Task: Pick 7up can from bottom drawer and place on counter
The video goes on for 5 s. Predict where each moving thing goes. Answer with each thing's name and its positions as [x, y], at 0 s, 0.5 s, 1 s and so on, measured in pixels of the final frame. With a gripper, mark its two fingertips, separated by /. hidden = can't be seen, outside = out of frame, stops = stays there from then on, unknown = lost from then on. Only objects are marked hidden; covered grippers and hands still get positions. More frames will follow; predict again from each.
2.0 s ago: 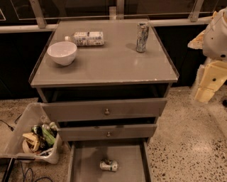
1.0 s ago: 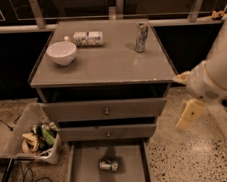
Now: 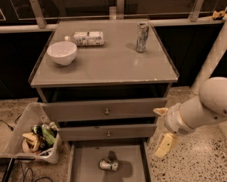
robot gripper: [154, 111]/[155, 158] [149, 128]/[146, 172] [146, 140]/[142, 181] [145, 143]/[138, 181] [144, 141]/[137, 180] [137, 144]/[129, 180] [129, 146]/[122, 180] [125, 148]/[118, 180] [123, 149]/[116, 180] [121, 150]/[113, 179] [118, 151]/[110, 179]

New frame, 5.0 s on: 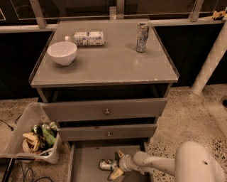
green and silver 7up can: [109, 165] [109, 165] [109, 165] [110, 164] [114, 162] [119, 159] [124, 156] [127, 147] [130, 136] [133, 125] [134, 109]
robot gripper: [118, 151]/[110, 179] [114, 154]/[107, 178] [111, 158]/[107, 173] [113, 157]/[109, 172] [117, 155]/[113, 170] [123, 151]/[119, 167] [128, 147]/[125, 164] [131, 139]/[128, 157] [135, 128]/[131, 146] [137, 117]/[133, 135] [140, 101]/[135, 120]

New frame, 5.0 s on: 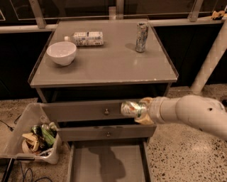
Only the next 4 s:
green and silver 7up can: [134, 109] [142, 92] [142, 80] [138, 70] [135, 61] [126, 58] [117, 55] stops
robot gripper: [140, 101]/[135, 120] [148, 83]/[142, 104] [148, 71]/[142, 92] [145, 62]/[138, 83] [141, 53]/[134, 73] [133, 51]/[125, 69] [125, 49]/[116, 65] stops

